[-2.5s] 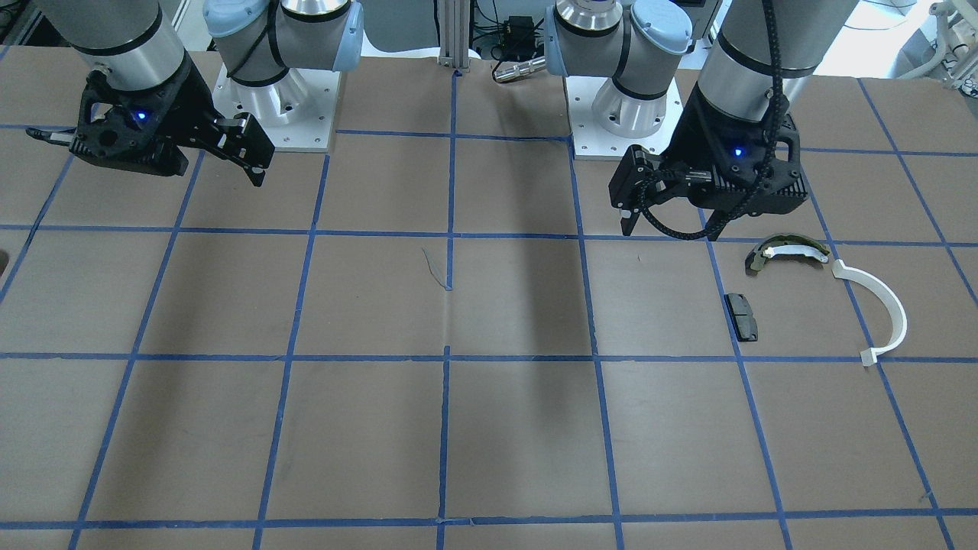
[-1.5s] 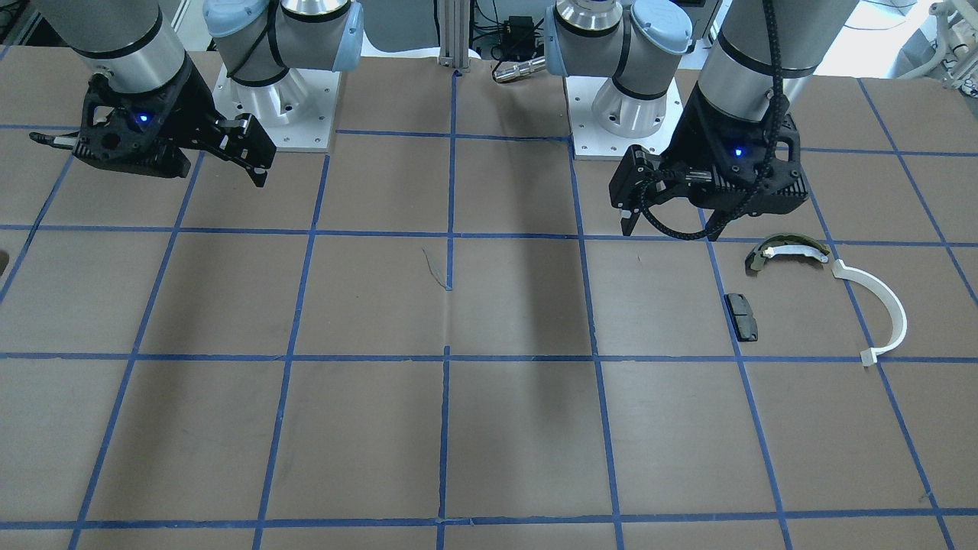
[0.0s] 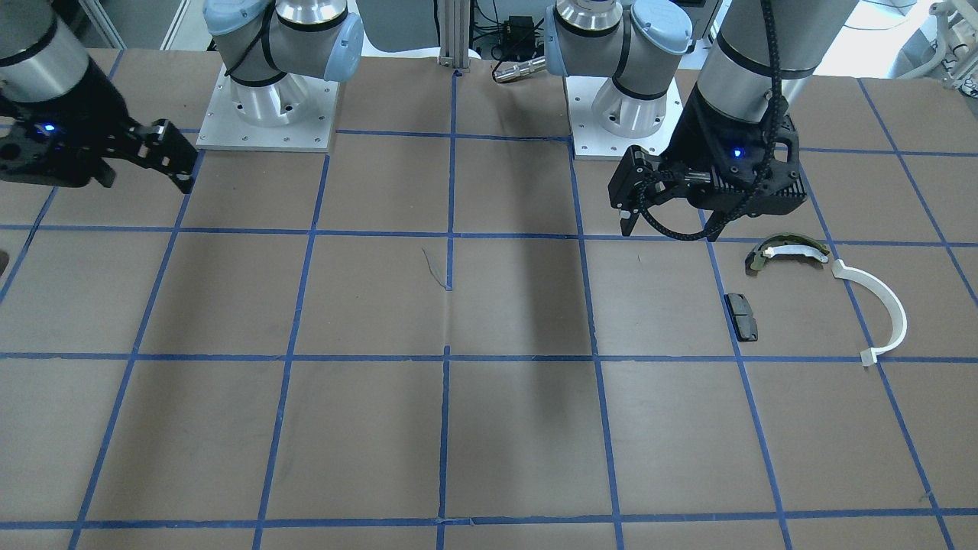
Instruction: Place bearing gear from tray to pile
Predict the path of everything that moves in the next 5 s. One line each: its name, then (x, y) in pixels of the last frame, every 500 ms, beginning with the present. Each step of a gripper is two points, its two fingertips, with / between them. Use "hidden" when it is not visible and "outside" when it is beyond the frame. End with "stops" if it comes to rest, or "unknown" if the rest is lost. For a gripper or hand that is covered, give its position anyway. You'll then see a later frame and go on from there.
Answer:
robot's right gripper: (190, 190)/(118, 184) (57, 182)/outside outside outside outside outside outside outside outside outside outside

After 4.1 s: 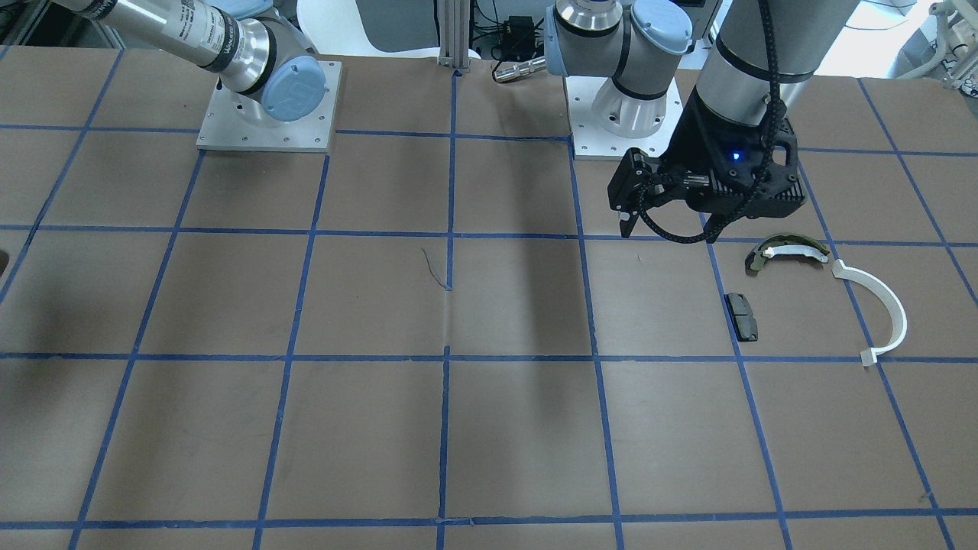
robot's left gripper: (703, 238)/(626, 233) (704, 236)/(628, 231) (707, 235)/(631, 230) (706, 235)/(630, 230) (706, 236)/(629, 231) (706, 236)/(629, 231) (706, 236)/(630, 231) (706, 237)/(630, 233) (702, 239)/(627, 235) (653, 247)/(585, 246) (549, 272)/(492, 276)
robot's right gripper: outside outside outside outside (202, 367)/(187, 363) (363, 353)/(348, 350) (433, 346)/(419, 343) (465, 319)/(452, 317) (470, 317)/(435, 313) (370, 347)/(315, 336) (226, 334)/(166, 328)

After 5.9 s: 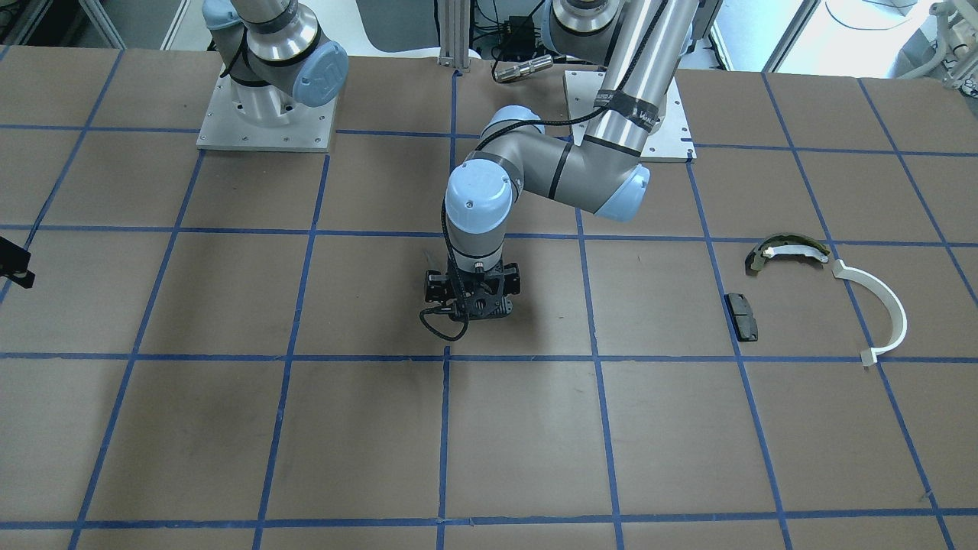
robot's left gripper: (496, 302)/(446, 306) (491, 313)/(454, 316) (484, 317)/(467, 319) (489, 317)/(471, 318) (597, 325)/(579, 329) (749, 331)/(731, 333) (794, 316)/(778, 317) (809, 315)/(777, 316) (797, 302)/(739, 301) (729, 266)/(656, 264) (703, 238)/(624, 232)
robot's right gripper: (32, 287)/outside outside outside outside outside outside outside outside outside outside outside

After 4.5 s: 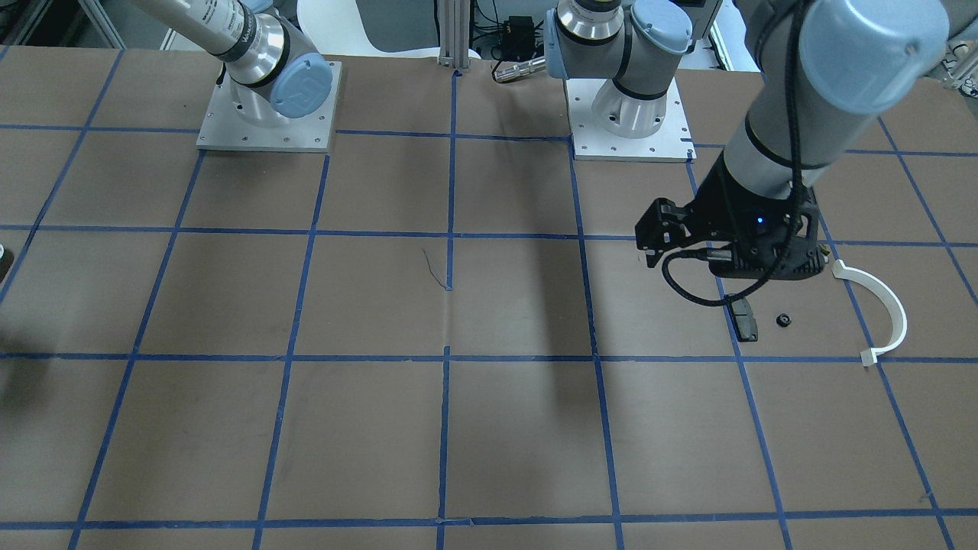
robot's left gripper: (727, 265)/(654, 263) (703, 238)/(624, 232) (703, 235)/(623, 228) (706, 232)/(626, 226) (708, 231)/(627, 226) (709, 232)/(629, 226) (712, 232)/(631, 226) (712, 232)/(632, 226) (665, 244)/(590, 243) (550, 286)/(488, 288) (507, 283)/(455, 283)
robot's right gripper: outside outside (175, 352)/(160, 351) (370, 331)/(355, 328) (453, 311)/(439, 310) (483, 302)/(470, 301) (484, 308)/(454, 305) (389, 313)/(331, 308) (258, 240)/(190, 236) (239, 207)/(166, 203) (258, 205)/(187, 204)

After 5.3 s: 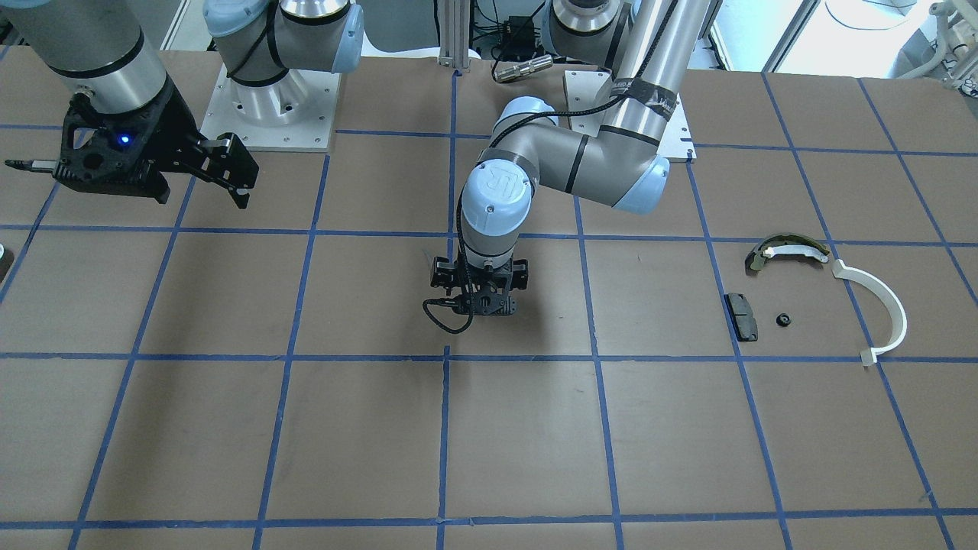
robot's left gripper: (501, 293)/(451, 291) (499, 300)/(449, 300) (484, 303)/(464, 303) (480, 304)/(467, 303) (507, 305)/(494, 305) (629, 327)/(617, 329) (770, 323)/(758, 324) (820, 311)/(809, 311) (816, 311)/(805, 311) (837, 314)/(799, 312) (837, 307)/(777, 308)
robot's right gripper: (244, 205)/(172, 200) (244, 202)/(172, 196) (257, 201)/(187, 192) (271, 200)/(201, 191) (281, 198)/(210, 191) (274, 194)/(202, 186) (273, 190)/(201, 182) (276, 187)/(203, 180) (288, 183)/(217, 180) stops

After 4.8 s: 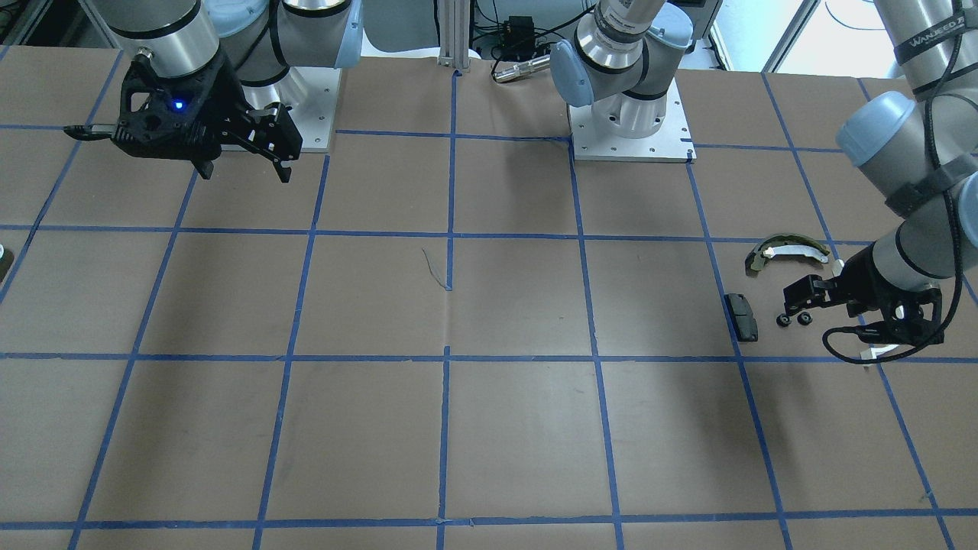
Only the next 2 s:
robot's left gripper: (845, 312)/(788, 310) (818, 291)/(750, 294) (782, 224)/(709, 236) (732, 216)/(657, 225) (696, 210)/(622, 216)

